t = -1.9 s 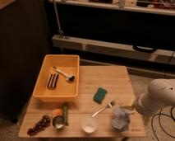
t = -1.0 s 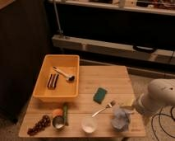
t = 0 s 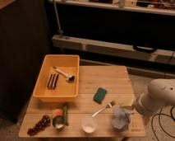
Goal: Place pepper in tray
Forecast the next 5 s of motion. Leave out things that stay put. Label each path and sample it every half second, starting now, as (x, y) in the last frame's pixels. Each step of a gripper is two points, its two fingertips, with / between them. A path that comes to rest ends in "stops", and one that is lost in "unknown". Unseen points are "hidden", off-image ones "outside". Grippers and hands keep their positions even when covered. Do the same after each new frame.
robot's right gripper: (122, 106)/(145, 120) (122, 106)/(145, 120) (122, 106)/(145, 120) (107, 104)/(131, 112) (83, 103)/(107, 106) (82, 104)/(106, 105) (75, 100)/(98, 100) (62, 99)/(84, 99) (56, 101)/(77, 100) (53, 106)/(74, 103) (54, 105)/(74, 105)

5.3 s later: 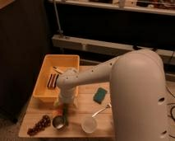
green pepper: (65, 114) (65, 114) (65, 114) (65, 114) (65, 114) (65, 114) (65, 115) (66, 115) (66, 115) (69, 113) (78, 106)
robot's right gripper: (55, 105)/(75, 106) (56, 106)/(75, 106) (55, 106)/(74, 106) (57, 106)/(75, 107) (57, 106)/(75, 107) (56, 107)/(75, 108) (56, 107)/(75, 108) (57, 107)/(74, 108) (62, 109)/(68, 109) (66, 108)/(67, 108) (78, 98)/(79, 98)

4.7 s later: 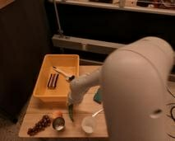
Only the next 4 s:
green pepper: (71, 111) (82, 102) (87, 98) (80, 89) (73, 82) (66, 81) (66, 81) (59, 78) (54, 76)
robot's right gripper: (69, 105)/(70, 105) (81, 95)/(82, 95) (86, 90)/(87, 91) (81, 82)/(82, 83) (71, 75)/(72, 75) (66, 73)/(67, 74) (66, 74)/(67, 74) (59, 71)/(60, 71) (50, 67)/(58, 72)

